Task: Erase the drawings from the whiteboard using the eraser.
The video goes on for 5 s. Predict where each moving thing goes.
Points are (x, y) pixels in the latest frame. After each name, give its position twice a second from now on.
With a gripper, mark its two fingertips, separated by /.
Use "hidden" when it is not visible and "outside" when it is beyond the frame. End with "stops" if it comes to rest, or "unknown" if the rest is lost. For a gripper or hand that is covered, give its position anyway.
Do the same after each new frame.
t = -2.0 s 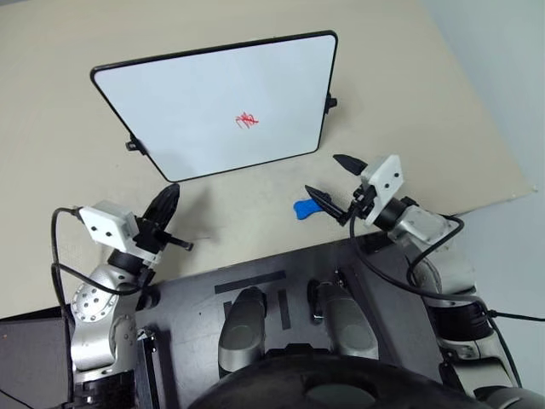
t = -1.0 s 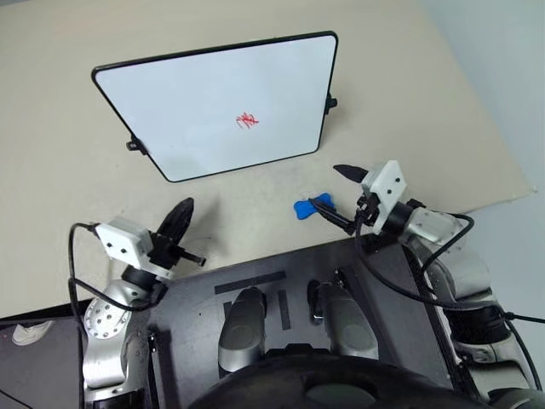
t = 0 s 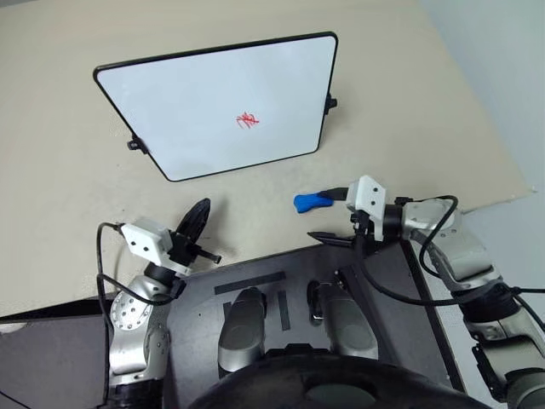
blue bone-shaped eraser: (313, 202) (311, 202) (310, 199) (310, 196) (311, 193) (311, 193) (307, 199) (307, 199) (305, 191) (296, 131) (262, 113)
left gripper: (206, 199)/(209, 200) (207, 201)/(210, 203) (209, 199)/(213, 200) (210, 197)/(213, 198) (212, 192)/(215, 194) (212, 189)/(215, 191) (214, 187)/(217, 190) (221, 176)/(225, 178) stops
right gripper: (317, 194)/(307, 233) (313, 196)/(307, 221) (310, 199)/(308, 202) (311, 194)/(307, 202) (311, 188)/(307, 201) (311, 189)/(307, 199) (310, 189)/(304, 208) (309, 189)/(304, 208) (307, 186)/(303, 198) (298, 128)/(294, 136) (263, 107)/(261, 118)

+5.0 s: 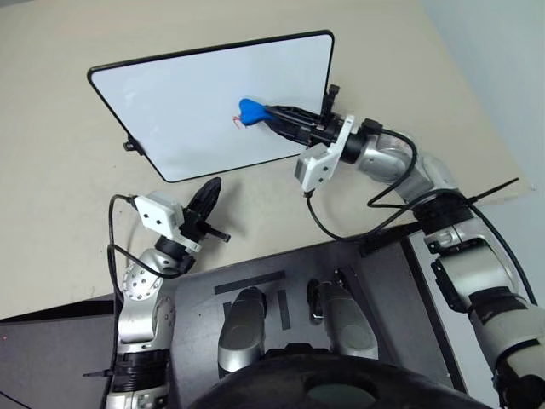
blue bone-shaped eraser: (262, 113) (253, 143) (259, 121) (257, 131) (251, 128) (244, 121) (240, 114) (239, 122) (244, 132) (249, 127) (265, 156)
left gripper: (217, 177)/(221, 179) (220, 165)/(223, 167) (209, 174)/(212, 176) (207, 183)/(211, 186) (197, 176)/(201, 179) (197, 176)/(200, 177) (199, 174)/(202, 176) (202, 172)/(206, 174) (204, 170)/(207, 172) (206, 169)/(210, 172) (208, 169)/(211, 170)
right gripper: (263, 107)/(261, 118) (252, 134)/(251, 146) (260, 111)/(258, 124) (257, 123)/(255, 136) (253, 119)/(251, 133) (246, 112)/(244, 124) (242, 104)/(241, 117) (241, 113)/(239, 126) (245, 124)/(244, 136) (251, 119)/(248, 132) (266, 145)/(263, 162)

